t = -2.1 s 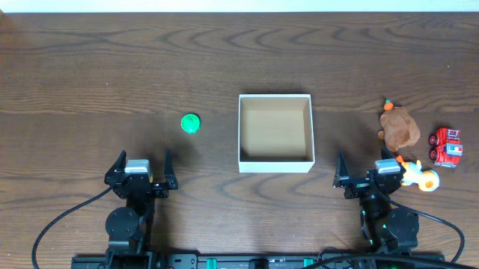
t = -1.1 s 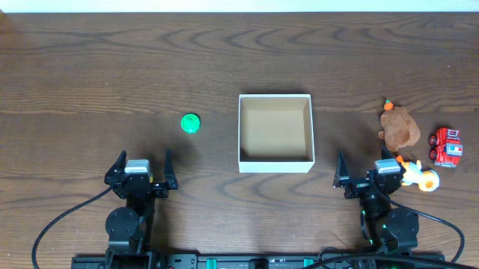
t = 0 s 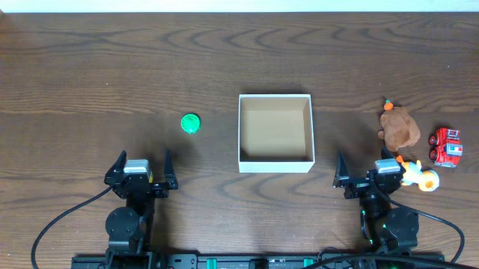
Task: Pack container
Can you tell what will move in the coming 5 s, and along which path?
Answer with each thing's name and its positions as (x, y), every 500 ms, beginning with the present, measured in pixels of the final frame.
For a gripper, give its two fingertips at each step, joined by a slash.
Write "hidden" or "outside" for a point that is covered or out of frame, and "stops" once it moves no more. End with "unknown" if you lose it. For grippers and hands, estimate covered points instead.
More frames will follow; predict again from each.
red toy fire truck: (446, 147) (446, 147) (446, 147) (446, 147) (446, 147) (445, 147) (444, 147) (444, 147) (444, 144) (415, 133) (341, 111)
robot's left gripper: (126, 152)/(166, 151) (125, 160)/(164, 155) (129, 161)/(169, 157) stops
robot's right gripper: (340, 153)/(379, 149) (347, 147)/(388, 146) (417, 126)/(463, 140) (448, 121)/outside (438, 135)/(474, 147) (438, 138)/(464, 147) (438, 140)/(461, 148) (441, 142)/(457, 147) (443, 142)/(456, 146) (452, 114)/(465, 121) (344, 78)/(360, 79)

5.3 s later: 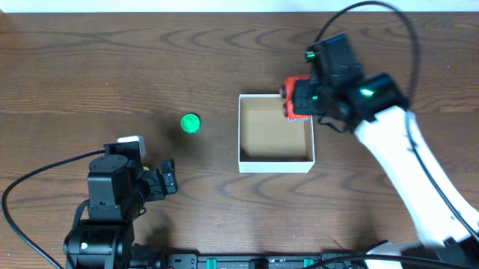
red toy fire truck: (297, 98) (299, 110) (301, 123) (302, 128) stops
brown plush animal: hidden hidden (399, 127) (399, 127) (399, 127) (397, 127) (390, 118) (320, 83) (289, 109) (273, 123) (272, 125)
robot's right gripper: (296, 97)/(311, 97) (284, 116)/(297, 117) (286, 122)/(306, 124) (295, 82)/(334, 86) (402, 99)/(443, 111) (389, 132)/(408, 137) (394, 125)/(395, 125) (324, 101)/(325, 101) (285, 129)/(285, 129) (270, 132)/(295, 136) (319, 83)/(360, 92)

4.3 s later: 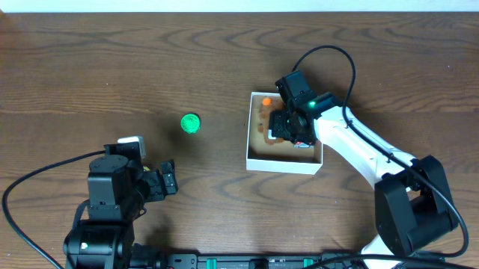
yellow and blue toy duck: hidden hidden (415, 175) (415, 175) (393, 167) (348, 149) (304, 132) (296, 139) (295, 145) stops
robot's left gripper: (132, 166)/(172, 162) (133, 168)/(172, 163) (133, 168)/(172, 163) (133, 168)/(172, 164) (133, 168)/(172, 164) (133, 168)/(172, 164) (133, 168)/(172, 164) (133, 168)/(172, 164) (133, 168)/(172, 164) (132, 168)/(172, 164) (109, 179)/(144, 159)
robot's right gripper: (273, 131)/(292, 134) (274, 102)/(311, 105) (396, 116)/(431, 142) (397, 159)/(419, 188) (402, 176)/(402, 176) (383, 134)/(383, 134) (302, 140)/(302, 140) (286, 153)/(303, 147) (281, 140)/(303, 134) (378, 96)/(415, 113) (375, 130)/(408, 150)

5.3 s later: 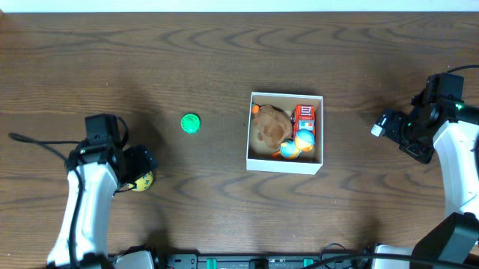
yellow spotted ball: (141, 178) (143, 178) (148, 167) (190, 121) (268, 129) hidden (262, 152) stops
robot's left gripper: (115, 183)/(147, 162) (132, 187)/(153, 172) (138, 183)/(150, 175) (183, 119)/(197, 117) (264, 137)/(276, 142) (254, 139)/(284, 154) (178, 96)/(219, 95) (167, 113)/(198, 102) (171, 128)/(202, 117) (175, 129)/(197, 121) (179, 129)/(194, 124)

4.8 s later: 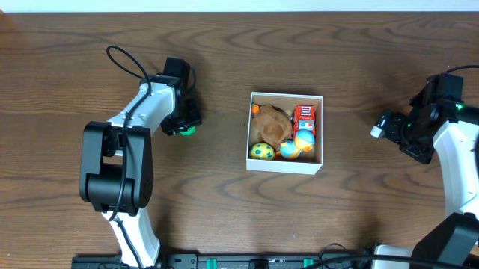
round green toy: (187, 126) (190, 118) hidden hidden (305, 158) stops
robot's left gripper: (179, 129)/(194, 123) (179, 125)/(194, 120) (245, 115)/(264, 121) (262, 142)/(284, 153) (216, 101)/(255, 110) (137, 88)/(178, 82) (101, 128)/(151, 122) (106, 178)/(152, 173) stops
robot's right gripper: (373, 132)/(406, 151) (373, 132)/(406, 151) (373, 132)/(406, 151) (373, 133)/(406, 151) (359, 122)/(395, 134) (338, 81)/(377, 84) (383, 103)/(433, 109) (373, 165)/(418, 172) (367, 183)/(411, 190) (364, 183)/(406, 187) (356, 150)/(397, 150)

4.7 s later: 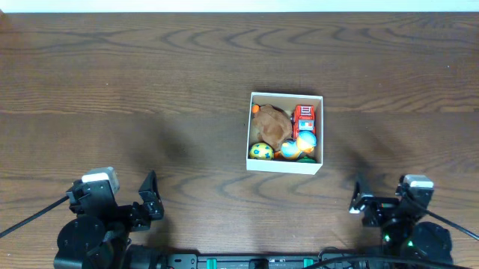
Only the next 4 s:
robot's left gripper: (107, 178)/(152, 173) (107, 178)/(153, 173) (107, 178)/(153, 173) (107, 178)/(153, 173) (99, 190)/(143, 178) (107, 159)/(146, 149) (111, 157)/(149, 148) stops
robot's right gripper: (360, 176)/(401, 179) (352, 147)/(395, 144) (341, 153)/(381, 149) stops

